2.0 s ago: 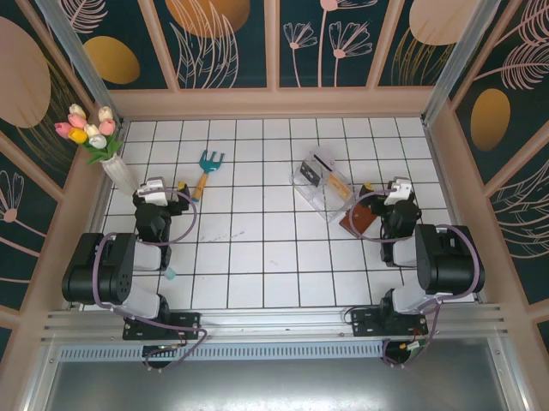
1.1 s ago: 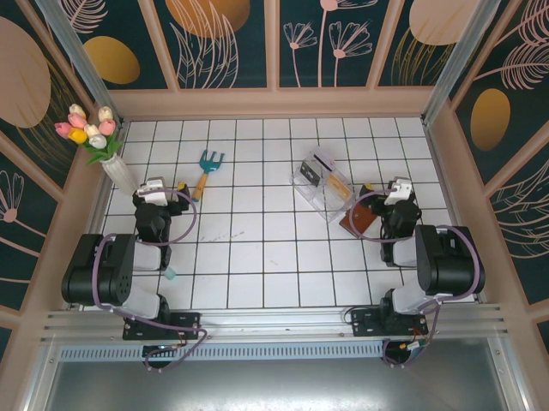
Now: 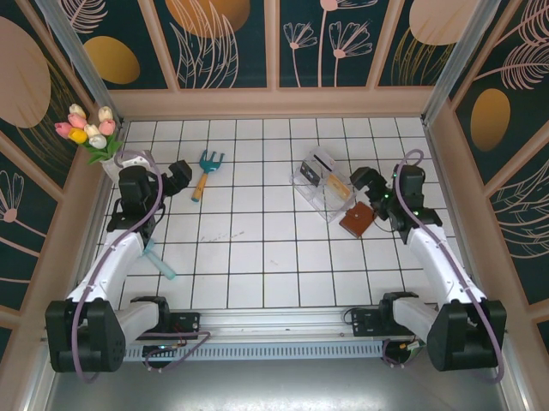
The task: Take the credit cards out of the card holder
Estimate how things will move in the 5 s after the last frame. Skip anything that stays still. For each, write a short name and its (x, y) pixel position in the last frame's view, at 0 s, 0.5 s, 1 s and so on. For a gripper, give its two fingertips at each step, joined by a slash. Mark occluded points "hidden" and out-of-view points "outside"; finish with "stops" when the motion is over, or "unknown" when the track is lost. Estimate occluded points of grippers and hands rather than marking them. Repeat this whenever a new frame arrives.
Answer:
brown leather card holder: (359, 219) (359, 219) (359, 219) (359, 219) (359, 219) (359, 219) (345, 228) (328, 239) (307, 245) (296, 247) (295, 247)
clear acrylic organizer with cards: (323, 184) (323, 184) (315, 175) (306, 165) stops
robot's left gripper: (159, 175)/(183, 162) (170, 179)/(192, 167) (177, 181)/(198, 169) (208, 194)/(229, 184) (223, 193)/(243, 184) (226, 192)/(247, 184) (229, 196)/(250, 188) (244, 219)/(266, 211) (255, 232)/(275, 223) (269, 244)/(275, 241) (276, 245)/(281, 243)
robot's right gripper: (354, 176)/(373, 194) (339, 184)/(356, 203) (332, 167)/(347, 181) (326, 154)/(342, 166) (359, 185)/(379, 199) (361, 194)/(379, 207) (342, 201)/(360, 211) (318, 221)/(337, 229) (315, 231)/(334, 236) (291, 238)/(308, 243) (294, 235)/(312, 241)

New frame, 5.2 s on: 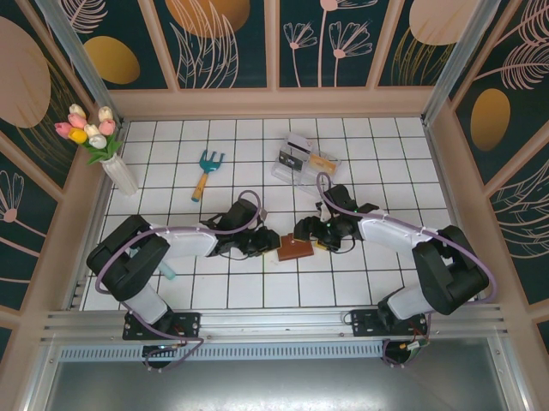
brown leather card holder: (295, 247) (295, 245) (289, 234) (279, 226) (270, 222) (264, 225) (258, 229) stops
robot's left gripper: (276, 247)/(282, 244) (280, 241)/(282, 241) (277, 227)/(278, 227) (260, 206)/(261, 207) (236, 193)/(260, 194) (226, 218)/(251, 206) (225, 221)/(242, 207) (222, 223)/(232, 214) (223, 224)/(231, 218) (244, 230)/(245, 230) (248, 235)/(248, 235)
robot's right gripper: (294, 237)/(312, 242) (295, 240)/(310, 245) (295, 236)/(311, 241) (295, 219)/(312, 222) (281, 205)/(292, 208) (270, 214)/(281, 216) (261, 222)/(274, 222) (251, 219)/(263, 218) (253, 225)/(267, 222) stops

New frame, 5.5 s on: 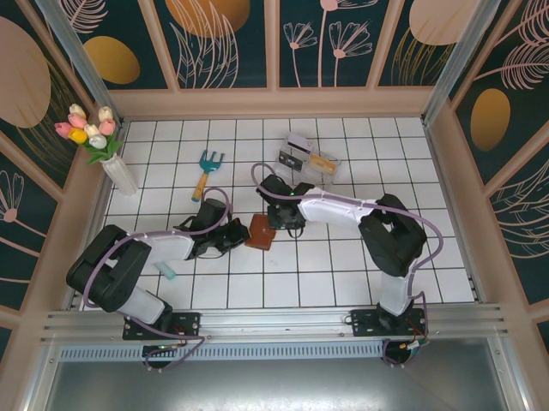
brown leather card holder: (262, 232) (262, 232) (261, 231) (261, 231) (261, 231) (260, 232) (259, 232) (259, 232) (260, 230) (262, 223) (264, 213)
robot's left gripper: (249, 235)/(249, 234) (250, 233)/(250, 233) (250, 233)/(250, 233) (249, 233)/(249, 233) (249, 233)/(249, 233) (246, 234)/(249, 233) (237, 233)/(248, 226) (231, 232)/(249, 220) (227, 234)/(250, 221) (232, 214)/(256, 205) (235, 212)/(255, 204)
robot's right gripper: (274, 222)/(285, 221) (260, 221)/(269, 221) (256, 227)/(268, 227) (258, 228)/(269, 227) (263, 226)/(267, 226) (279, 222)/(285, 222) (278, 228)/(285, 229) (275, 230)/(282, 232) (275, 233)/(278, 234) (275, 210)/(276, 210) (275, 203)/(276, 203)

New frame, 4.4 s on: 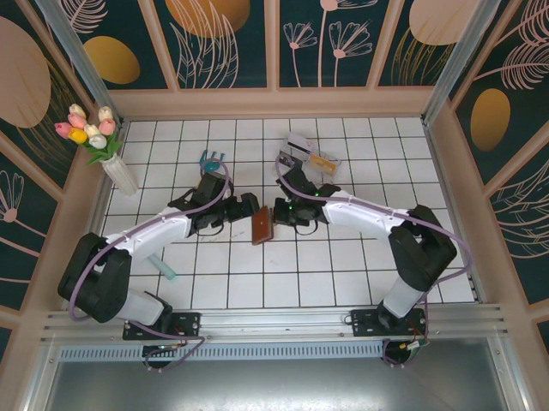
brown leather card holder: (262, 226) (263, 212) (268, 213) (272, 214) (271, 214) (271, 214) (274, 213) (263, 215) (260, 218) (256, 222) (257, 225)
robot's left gripper: (231, 213)/(255, 204) (234, 213)/(255, 204) (242, 214)/(256, 209) (254, 205)/(267, 202) (248, 202)/(260, 200) (253, 211)/(261, 208) (262, 210)/(262, 210) (237, 202)/(238, 202) (240, 214)/(241, 214) (243, 215)/(247, 215) (243, 218)/(254, 217)
robot's right gripper: (275, 216)/(276, 216) (274, 204)/(275, 204) (296, 212)/(297, 212) (297, 211)/(298, 211) (298, 210)/(299, 210) (299, 210)/(299, 210) (299, 210)/(307, 211) (280, 185)/(289, 187) (265, 196)/(268, 198) (256, 205)/(260, 207) (258, 208)/(264, 210)

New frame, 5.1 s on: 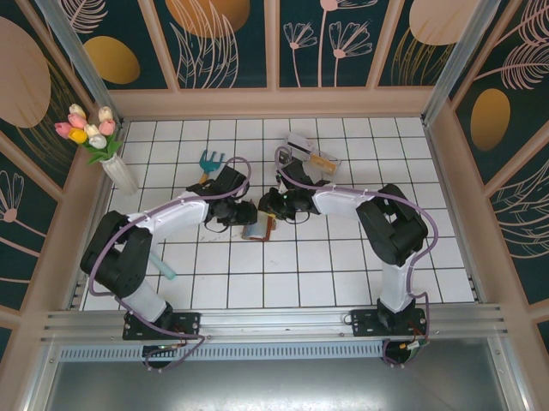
brown leather card holder: (257, 226) (255, 224) (252, 222) (245, 222) (244, 222) (243, 223) (243, 223) (248, 223) (256, 224) (254, 227) (250, 228)
robot's left gripper: (242, 217)/(254, 216) (236, 218)/(250, 216) (233, 221)/(241, 219) (219, 225)/(228, 224) (220, 226)/(228, 225) (221, 226)/(228, 225) (222, 226)/(229, 225) (237, 226)/(239, 226) (236, 228)/(246, 225) (220, 223)/(228, 221) (216, 219)/(221, 218)
robot's right gripper: (258, 208)/(264, 210) (257, 207)/(264, 210) (258, 206)/(266, 208) (249, 201)/(256, 202) (240, 204)/(247, 206) (241, 213)/(250, 215) (241, 218)/(251, 220) (244, 216)/(250, 218) (248, 209)/(254, 212) (242, 209)/(248, 212) (232, 208)/(239, 211)

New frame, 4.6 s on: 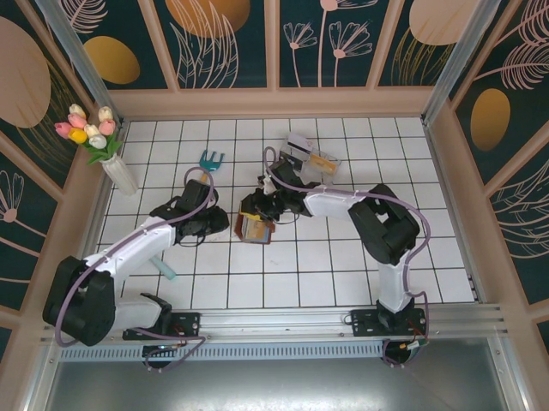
robot's left gripper: (219, 221)/(225, 219) (216, 219)/(221, 217) (235, 219)/(236, 219) (236, 227)/(236, 227) (237, 229)/(238, 228) (247, 219)/(248, 218) (247, 216)/(249, 216) (247, 223)/(249, 223) (255, 216)/(257, 215) (257, 218)/(260, 215) (257, 220)/(259, 219)
robot's right gripper: (239, 210)/(245, 213) (231, 208)/(239, 212) (232, 213)/(238, 216) (232, 212)/(240, 216) (246, 217)/(255, 220) (258, 223)/(265, 225) (260, 224)/(267, 225) (266, 217)/(273, 215) (269, 216)/(276, 216) stops

